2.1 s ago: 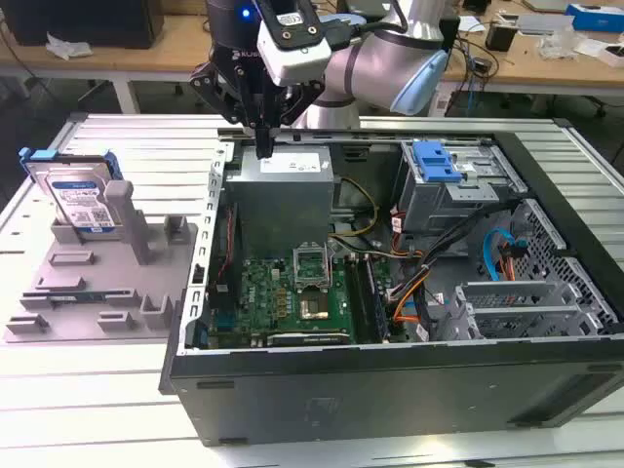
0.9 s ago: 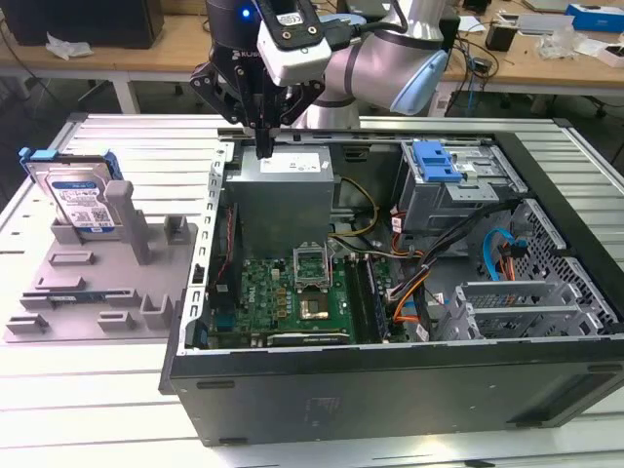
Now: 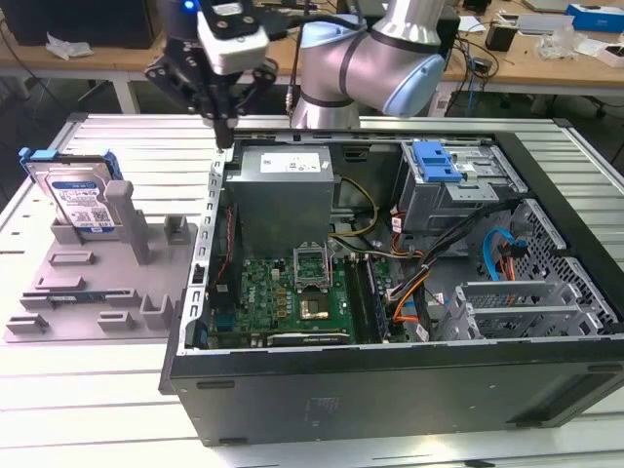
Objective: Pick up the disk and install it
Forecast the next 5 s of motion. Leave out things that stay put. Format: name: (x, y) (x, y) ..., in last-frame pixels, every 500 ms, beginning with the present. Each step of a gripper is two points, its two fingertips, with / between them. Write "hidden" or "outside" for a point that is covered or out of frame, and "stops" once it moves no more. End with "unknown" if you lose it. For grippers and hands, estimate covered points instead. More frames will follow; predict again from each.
gripper: (227, 160)/(227, 160) (207, 160)/(207, 160) (187, 159)/(187, 159) (168, 157)/(167, 157) (150, 155)/(150, 155) (130, 153)/(130, 153) (111, 151)/(111, 151) (90, 150)/(89, 150) (87, 150)/(87, 150) stops

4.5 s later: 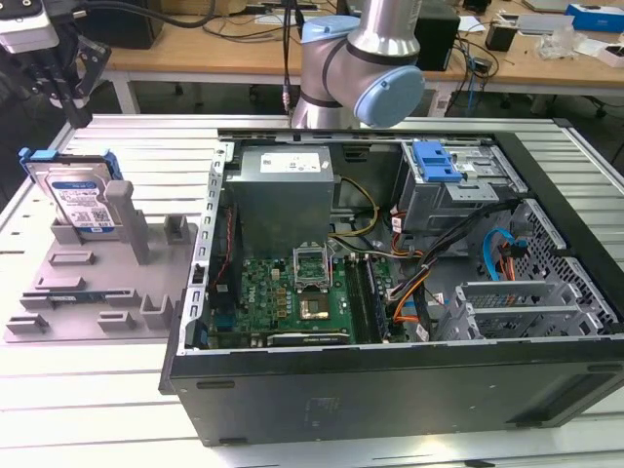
gripper: (86, 150)/(85, 150) (83, 150)/(82, 150) (80, 150)/(80, 150) (79, 150)/(78, 150) (78, 151)/(77, 151) (76, 151)/(76, 151) (75, 151)/(74, 151) (87, 147)/(60, 155) (88, 146)/(56, 156) stops

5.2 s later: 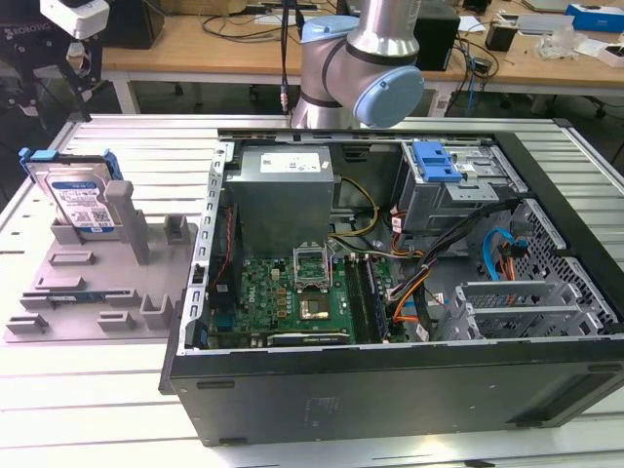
gripper: (86, 144)/(55, 158) (85, 145)/(56, 159) (83, 145)/(56, 161) (82, 145)/(56, 162) (81, 145)/(58, 163) (80, 146)/(59, 164) (79, 147)/(60, 165) stops

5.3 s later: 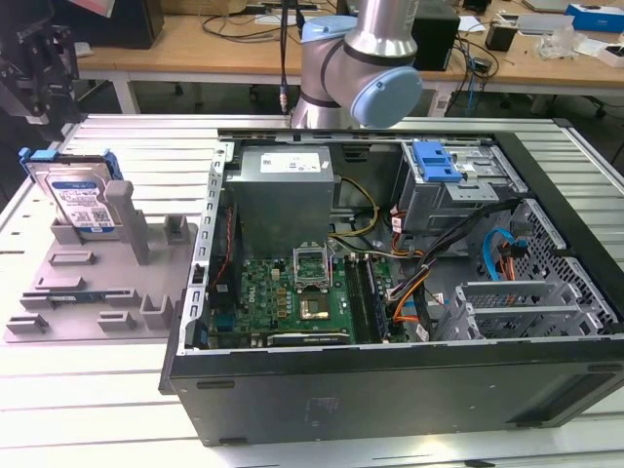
gripper: (73, 149)/(60, 168) (71, 147)/(58, 165) (71, 147)/(58, 165) (69, 147)/(59, 165) (59, 149)/(48, 167) (56, 159)/(46, 177) (54, 162)/(44, 180) (54, 166)/(46, 184) (56, 170)/(48, 188) stops

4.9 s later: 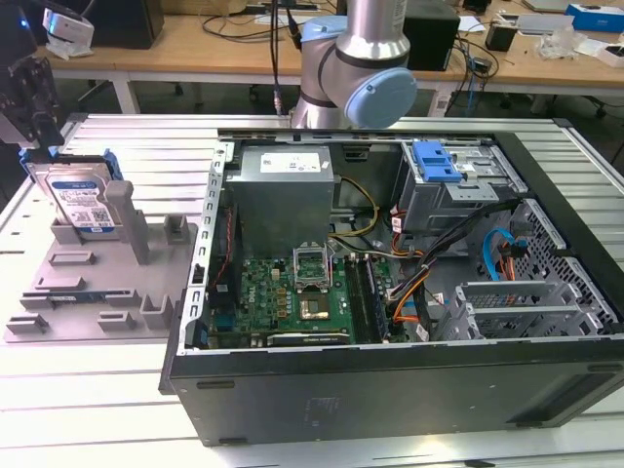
gripper: (58, 172)/(51, 190) (58, 172)/(50, 190) (57, 173)/(50, 190) (57, 175)/(49, 192) (57, 179)/(49, 197) (61, 180)/(53, 199) (61, 182)/(54, 200) stops

